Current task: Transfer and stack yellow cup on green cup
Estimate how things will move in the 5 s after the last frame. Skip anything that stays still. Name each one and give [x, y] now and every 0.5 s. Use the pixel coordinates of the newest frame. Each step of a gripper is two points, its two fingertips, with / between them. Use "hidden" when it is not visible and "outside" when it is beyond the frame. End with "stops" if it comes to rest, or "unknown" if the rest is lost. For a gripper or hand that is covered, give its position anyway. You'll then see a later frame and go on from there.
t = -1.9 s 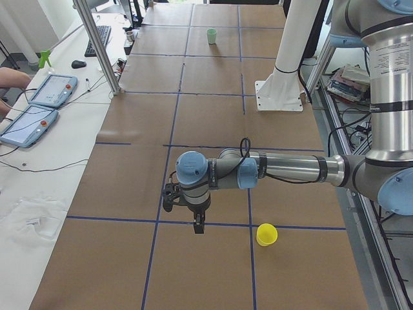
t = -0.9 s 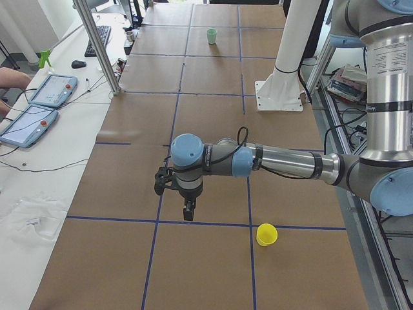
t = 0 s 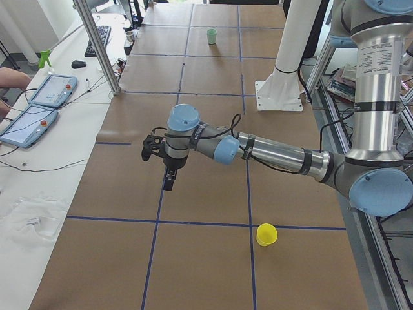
robot's left gripper: [168, 190]/[173, 170] [181, 178]/[179, 162] [207, 189]/[197, 176] [236, 206]/[218, 198] [256, 207]/[234, 203] [264, 207]/[243, 206] [265, 215]/[245, 214] [269, 226]/[249, 225] [276, 229]/[257, 228] [279, 232]/[259, 231] [279, 237]/[258, 237]

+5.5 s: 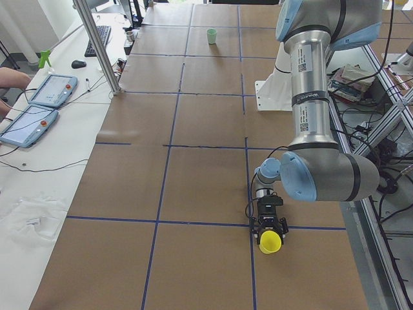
yellow cup: [270, 242] [272, 246] [273, 249] [269, 253] [247, 258] [206, 254] [155, 225] [115, 181] [92, 120] [114, 90] [136, 61]
robot's left gripper: [281, 245]/[259, 245] [281, 250]/[260, 249] [281, 257]/[261, 257] [281, 266]/[265, 266] [254, 273]/[236, 271] [213, 273]/[194, 268] [160, 253]/[143, 243] [113, 205]/[105, 190] [89, 136]/[89, 121] [98, 86]/[105, 77] [128, 73]/[134, 65]
robot's right gripper: [210, 4]/outside [210, 4]/outside [210, 3]/outside [210, 3]/outside [210, 3]/outside [210, 3]/outside [209, 4]/outside [209, 4]/outside [207, 4]/outside [200, 5]/[198, 1] [188, 9]/[187, 5]

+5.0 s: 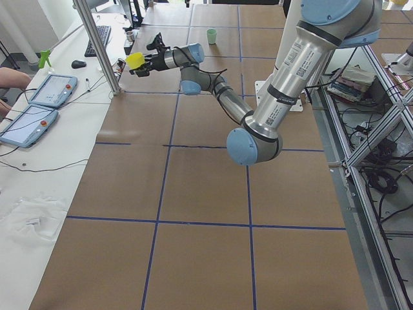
yellow cup: [136, 61] [150, 61] [164, 62] [170, 63] stops
robot's left gripper: [128, 73]/[133, 65] [147, 73]/[149, 65] [159, 72]/[161, 64] [167, 72]/[168, 65] [171, 72]/[172, 65] stops
robot's right gripper: [188, 9]/[187, 5] [181, 16]/[181, 12] [173, 23]/[175, 20] [165, 30]/[168, 25] [163, 43]/[166, 36] [169, 55]/[171, 47] [173, 60]/[174, 53] [175, 62]/[175, 55] [175, 62]/[176, 57] [174, 60]/[174, 60] [172, 58]/[172, 58]

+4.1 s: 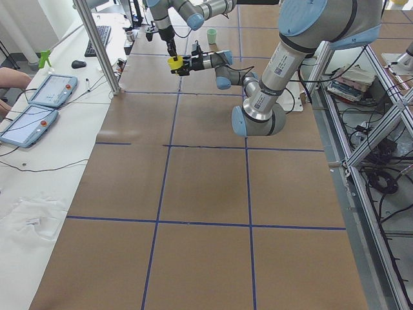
yellow cup: [176, 63] [174, 63] [172, 62] [165, 50] [157, 38] [159, 30] [171, 24] [182, 21] [194, 19] [202, 18] [206, 21]
robot's left gripper: [171, 72]/[172, 65] [171, 73]/[173, 65] [172, 75]/[174, 65] [172, 76]/[174, 66] [168, 75]/[171, 67] [147, 84]/[152, 77] [130, 101]/[138, 94] [128, 118]/[138, 110] [144, 126]/[150, 113] [155, 129]/[159, 114] [156, 129]/[160, 114]
robot's right gripper: [175, 61]/[175, 58] [174, 60]/[174, 59] [171, 56]/[171, 56] [161, 41]/[161, 41] [153, 28]/[153, 28] [157, 25]/[157, 25] [169, 21]/[169, 20] [180, 14]/[180, 14] [193, 13]/[193, 13] [204, 15]/[204, 15] [208, 17]/[207, 17]

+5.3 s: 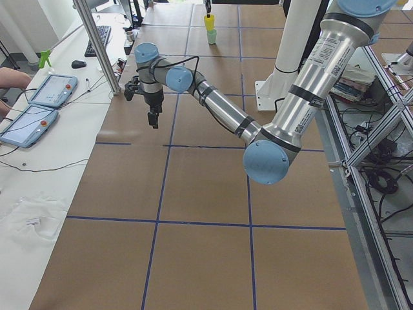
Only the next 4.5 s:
yellow cup: [209, 23] [210, 27] [211, 32] stops
robot's left gripper: [156, 128]/[160, 114] [156, 128]/[160, 114] [156, 128]/[160, 114] [156, 131]/[161, 116] [149, 146]/[158, 131] [151, 182]/[161, 163] [176, 216]/[182, 193] [182, 227]/[188, 204] stops
robot's right gripper: [208, 19]/[208, 19] [209, 22]/[209, 21] [208, 23]/[208, 21] [207, 21]/[206, 16] [206, 10]/[204, 4] [212, 5]/outside stops

